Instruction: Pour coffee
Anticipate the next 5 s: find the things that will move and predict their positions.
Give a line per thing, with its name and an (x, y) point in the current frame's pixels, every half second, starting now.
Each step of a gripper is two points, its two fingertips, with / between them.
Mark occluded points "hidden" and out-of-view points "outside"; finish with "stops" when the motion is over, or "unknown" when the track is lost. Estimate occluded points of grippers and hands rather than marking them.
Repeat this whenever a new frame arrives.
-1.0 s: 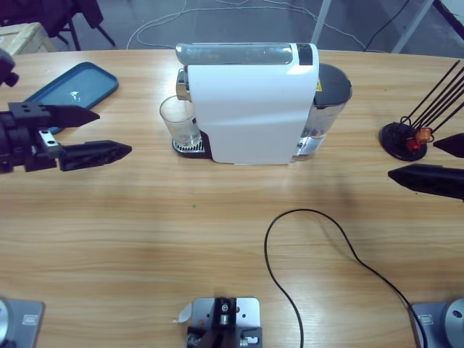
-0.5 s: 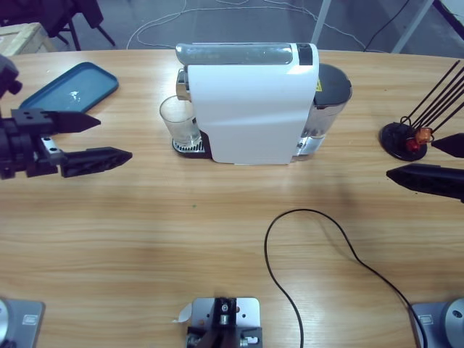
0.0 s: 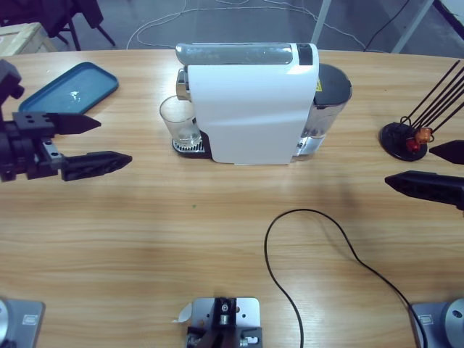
clear glass cup: (181, 121) (181, 121) (181, 121) (181, 121) (181, 121) (181, 121) (181, 121) (181, 121) (182, 122) (157, 117) (73, 83)
left gripper: (102, 125)/(133, 158) (101, 124)/(133, 157) (102, 121)/(133, 157) (113, 120)/(143, 153) (140, 112)/(162, 144) (164, 104)/(180, 137) (174, 99)/(190, 131) (183, 94)/(198, 127) (187, 97)/(201, 125) (164, 94)/(176, 115) (80, 61)/(88, 66)
right gripper: (428, 150)/(384, 180) (428, 151)/(384, 180) (427, 152)/(383, 182) (424, 152)/(380, 181) (414, 159)/(370, 188) (404, 165)/(361, 194) (395, 166)/(352, 194) (391, 163)/(349, 191) (386, 159)/(344, 187) stops

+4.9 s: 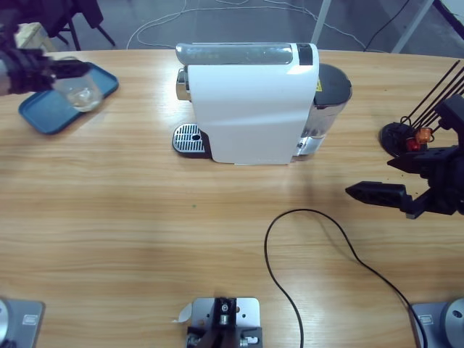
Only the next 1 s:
clear glass cup: (77, 84) (59, 78) (63, 82)
left gripper: (84, 62)/(92, 67) (66, 57)/(71, 61) (62, 67)/(73, 72)

